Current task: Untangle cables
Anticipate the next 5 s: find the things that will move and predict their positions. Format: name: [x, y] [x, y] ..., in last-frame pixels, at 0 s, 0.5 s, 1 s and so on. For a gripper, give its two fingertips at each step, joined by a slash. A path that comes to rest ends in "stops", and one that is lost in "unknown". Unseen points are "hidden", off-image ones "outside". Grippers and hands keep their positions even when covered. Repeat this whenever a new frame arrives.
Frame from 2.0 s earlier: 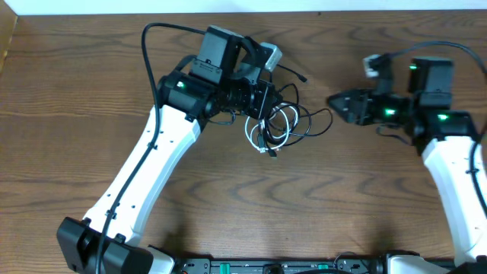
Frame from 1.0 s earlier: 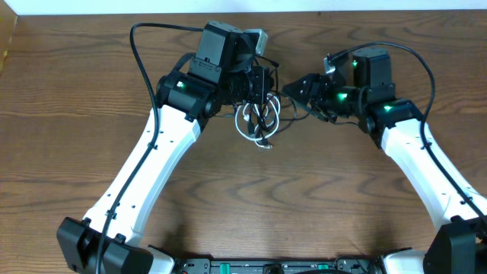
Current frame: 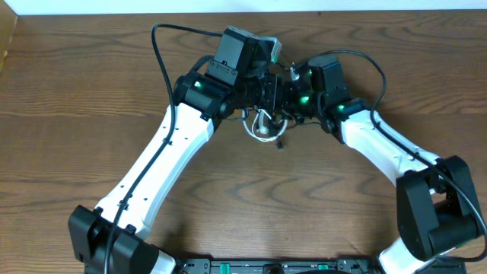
white cable: [264, 125] [279, 100] [263, 114] [253, 107] [263, 119] [265, 126] [250, 121] [256, 120] [276, 112] [291, 106] [265, 106]
thin black cable: [277, 103] [274, 88] [275, 93] [270, 90] [268, 92] [265, 93] [258, 90] [260, 89] [267, 79] [265, 75] [248, 78]
black USB cable: [274, 122] [280, 97] [298, 97] [280, 111] [267, 123] [256, 130] [245, 128] [252, 128] [277, 114] [282, 110] [246, 117]
robot's left gripper: [280, 90]/[281, 90] [242, 94]/[243, 94] [227, 98]/[229, 98] [253, 62]/[254, 63] [261, 53]/[262, 54] [261, 61]/[262, 62] [263, 63]/[264, 63] [265, 64]/[266, 65] [248, 59]/[250, 59] [236, 48]/[238, 48] [239, 49]/[240, 49]
robot's right gripper: [263, 101]/[264, 101] [300, 75]/[300, 75] [355, 83]/[355, 83] [373, 118]/[390, 130] [336, 88]/[352, 91] [280, 93]/[293, 90] [274, 104]/[287, 105] [273, 103]/[282, 103] [354, 117]/[355, 117] [419, 136]/[420, 137] [358, 97]/[381, 102]

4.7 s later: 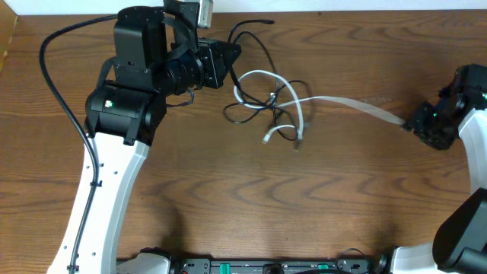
white cable: [295, 105] [245, 107] [248, 111] [246, 108] [191, 95] [193, 111] [228, 123] [238, 131] [242, 133] [246, 135] [263, 137]
thin black cable: [259, 76] [240, 80] [240, 81] [224, 74] [176, 70] [187, 79] [225, 85] [239, 92] [241, 95] [243, 97] [261, 103]
black USB cable: [272, 113] [228, 120] [233, 127] [229, 119] [201, 105] [196, 120] [224, 130] [235, 134] [237, 134] [240, 135] [257, 138]
robot's left gripper: [237, 48]/[238, 48] [241, 50]/[242, 50] [242, 50]/[243, 51] [204, 38]/[205, 38] [152, 33]/[154, 32] [181, 41]/[182, 41] [223, 57]/[224, 57] [236, 59]/[237, 59] [238, 59]/[239, 59] [242, 65]/[244, 65] [193, 77]/[219, 72]
robot's right gripper: [401, 123]/[418, 134] [326, 95]/[345, 88] [263, 115]/[271, 108] [324, 119]/[324, 119] [421, 133]/[421, 133] [356, 106]/[370, 111] [281, 86]/[291, 85] [255, 90]/[265, 94] [256, 88]/[264, 92] [261, 107]/[261, 107] [302, 117]/[302, 117]

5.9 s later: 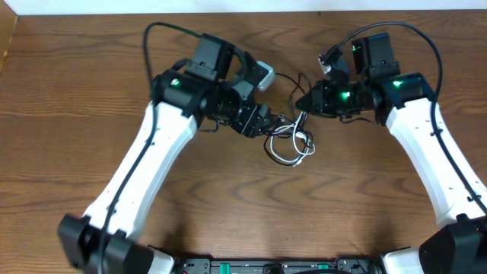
white cable: [294, 141] [299, 141] [305, 137] [308, 135] [305, 141] [303, 139] [251, 150] [248, 145] [250, 146] stops
thin black cable: [292, 113] [297, 112] [298, 107] [295, 103] [272, 106] [248, 107] [201, 137] [209, 102] [193, 91] [176, 80] [151, 95]
black USB cable: [289, 143] [294, 140] [303, 131] [310, 125] [313, 133] [304, 137] [246, 151] [246, 148] stops
robot's left gripper: [254, 109]/[273, 124] [267, 115]/[281, 133] [281, 128]/[282, 129] [263, 88]/[264, 89] [223, 75]/[224, 75] [180, 78]/[182, 78] [153, 64]/[155, 63] [178, 5]/[180, 5] outside outside outside
robot's right gripper: [299, 105]/[299, 105] [302, 108]/[302, 108] [303, 107]/[303, 107] [337, 114]/[337, 114] [338, 128]/[339, 128] [361, 139]/[364, 140] [371, 134]/[381, 137] [289, 121]/[305, 119] [259, 122]/[274, 119] [248, 135]/[266, 134] [233, 134]/[249, 129]

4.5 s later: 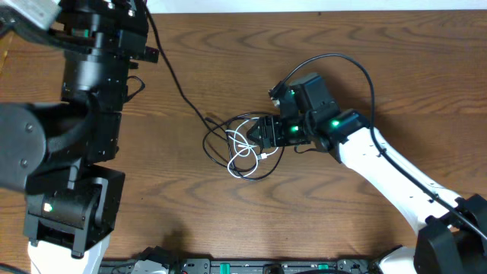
thin black cable: [176, 80] [151, 95] [156, 68] [174, 65] [235, 71] [350, 60] [434, 66] [450, 62] [450, 53] [457, 58] [459, 60]
robot's left gripper: outside outside outside outside [146, 3]/outside [150, 36]/[171, 21] [163, 61]/[187, 50] [182, 67]/[205, 59] [186, 72]/[209, 64] [186, 75]/[210, 67] [211, 79]/[234, 78]
robot's right gripper: [248, 135]/[266, 134] [233, 134]/[249, 129] [196, 122]/[203, 98] [179, 116]/[182, 101] [211, 78]/[211, 78] outside outside outside outside [458, 67]/[478, 97] [468, 56]/outside

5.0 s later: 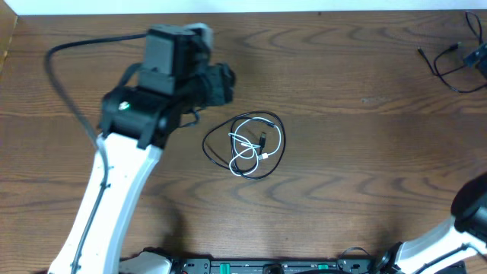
white cable: [252, 147] [252, 147] [252, 147] [253, 146] [255, 143] [264, 125] [260, 82] [257, 69] [253, 65] [253, 65] [244, 62]
black USB cable: [247, 145] [247, 145] [247, 145] [249, 144] [253, 141] [265, 131] [255, 118] [243, 117] [242, 114] [245, 113] [274, 96]
robot's left gripper: [211, 79]/[234, 78] [245, 134]/[262, 141] [241, 131]/[261, 145] [238, 137]/[252, 161] [246, 152]/[246, 154] [257, 102]/[258, 103] [255, 50]/[257, 51] [255, 24]/[257, 24] [257, 27]/[259, 27] [257, 27]/[259, 27] [240, 38]/[241, 38]
robot's right gripper: [468, 56]/outside [432, 51]/[462, 74] [417, 60]/[447, 81] [415, 63]/[446, 84] [415, 63]/[445, 84] [401, 62]/[433, 81] [367, 64]/[399, 76] [325, 67]/[343, 64] [282, 93]/[289, 74] [251, 104]/[253, 95] [296, 85]/[296, 85]

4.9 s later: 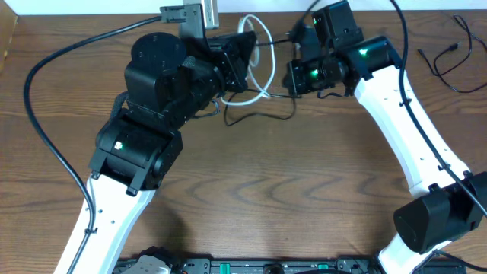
white cable: [253, 59] [205, 72] [183, 107] [177, 114] [197, 106] [189, 104] [197, 102] [206, 104] [220, 102] [242, 95] [231, 105]
black USB cable: [269, 93] [294, 107] [318, 110] [348, 97] [403, 92] [444, 111] [447, 121] [445, 120] stops
robot's left gripper: [250, 35]/[251, 35] [177, 59]/[179, 59] [126, 65]/[128, 64] [144, 67]/[146, 66] [174, 70]/[175, 70] [176, 71]/[178, 71] [178, 71]/[179, 71] [185, 72]/[187, 72] [228, 81]/[230, 81] [248, 63]/[249, 63] [229, 69]/[230, 68]
robot's right gripper: [286, 83]/[286, 83] [331, 93]/[331, 93] [389, 98]/[389, 98] [423, 93]/[423, 93] outside outside outside outside [417, 52]/[433, 62] [318, 56]/[331, 51] [261, 71]/[270, 56]

